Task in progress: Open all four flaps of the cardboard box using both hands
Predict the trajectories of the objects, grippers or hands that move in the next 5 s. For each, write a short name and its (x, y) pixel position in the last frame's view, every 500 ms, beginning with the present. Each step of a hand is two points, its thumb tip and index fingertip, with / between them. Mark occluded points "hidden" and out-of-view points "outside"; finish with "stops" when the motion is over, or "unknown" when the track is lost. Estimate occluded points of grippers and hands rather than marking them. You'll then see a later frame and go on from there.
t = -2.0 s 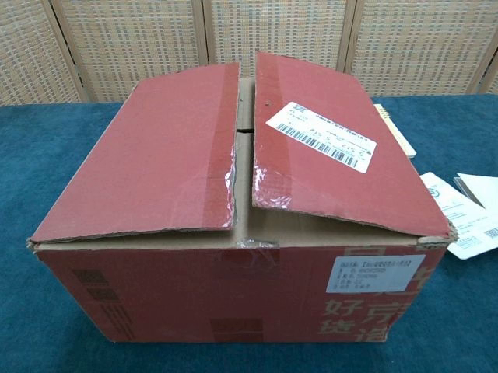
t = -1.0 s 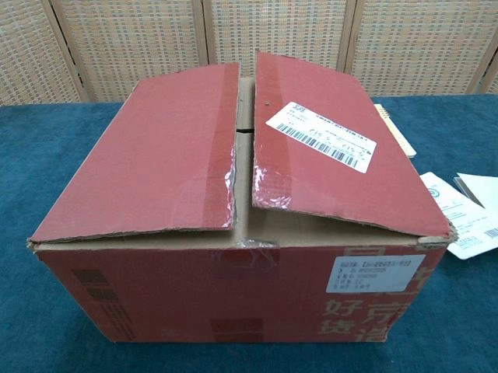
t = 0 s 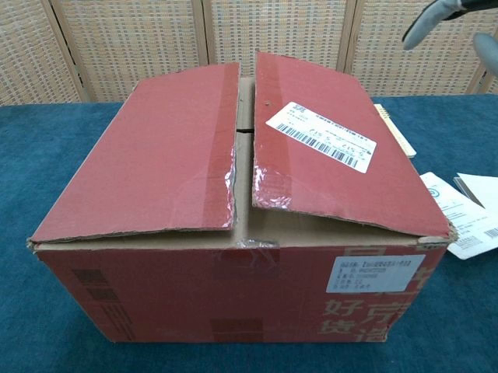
red cardboard box: (243, 200) (243, 200) (243, 200) (243, 200) (243, 200) (245, 200) (247, 198) (259, 193) (270, 186) (266, 194) (259, 203)
right robot hand: (479, 36)/(407, 47) (402, 15)/(322, 54) (301, 23)/(231, 69) (275, 54)/(213, 97) (284, 66)/(226, 107) (300, 59)/(240, 99) (338, 18)/(269, 61) (398, 0)/(324, 0) outside outside outside

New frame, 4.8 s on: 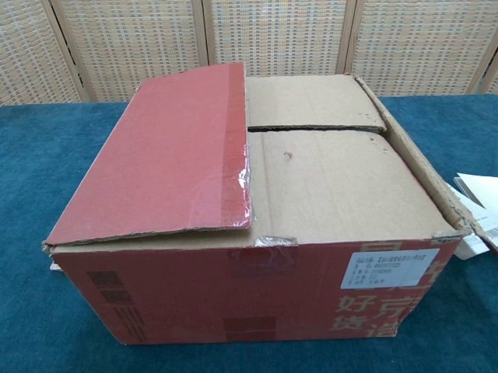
red cardboard box: (259, 203) (259, 203) (259, 203) (259, 203) (259, 203) (259, 203) (259, 203) (258, 202) (256, 199) (246, 192) (239, 192)
left robot hand: outside outside (67, 96)/(159, 24) (166, 79)/(242, 50) (246, 40)/(295, 87) (258, 60)/(307, 114) (249, 77)/(280, 134) (229, 62)/(248, 127) (185, 0)/(218, 64) (104, 0)/(136, 32) (51, 0)/(81, 10)

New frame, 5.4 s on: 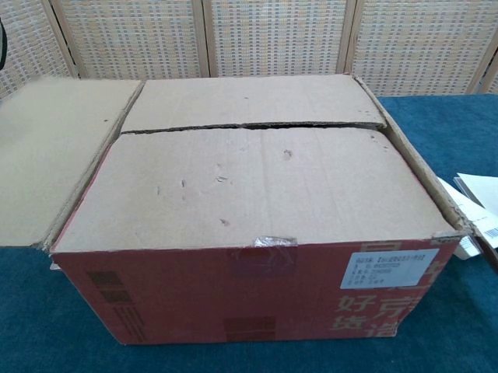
red cardboard box: (240, 202) (251, 206) (251, 206) (251, 206) (251, 206) (251, 206) (251, 200) (251, 185) (251, 184) (251, 192) (251, 206)
left robot hand: outside (4, 29)/(68, 34) (76, 54)/(126, 13) (121, 121)/(173, 37) (146, 134)/(193, 56) (160, 130)/(202, 53) (164, 82)/(201, 22) (154, 5)/(199, 1) outside (182, 5)/(220, 0) (186, 13)/(216, 0)

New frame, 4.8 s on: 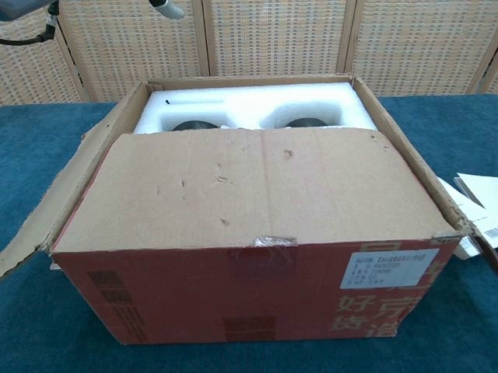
red cardboard box: (251, 206) (251, 206) (251, 206) (251, 206) (251, 206) (251, 206) (251, 206) (251, 205) (251, 199) (252, 186) (251, 169)
left robot hand: (182, 15)/(218, 0) (177, 7)/(191, 11) (151, 15)/(151, 54) (140, 47)/(145, 106) (148, 66)/(152, 124) (160, 75)/(160, 126) (184, 99)/(178, 140) (180, 65)/(177, 118) (137, 11)/(184, 79) (119, 0)/(186, 48) outside

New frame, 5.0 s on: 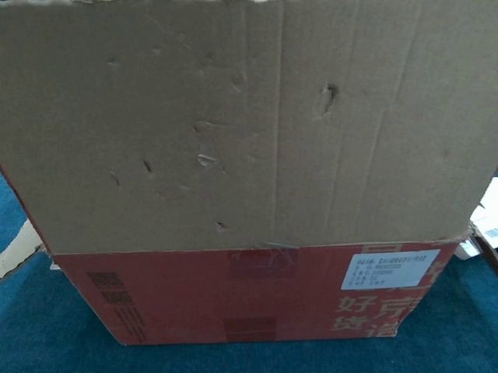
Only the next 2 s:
red cardboard box: (251, 169) (251, 181) (251, 229) stops
left robot hand: outside (95, 54)/(144, 101) (9, 223)/(177, 187) (57, 147)/(155, 110) outside

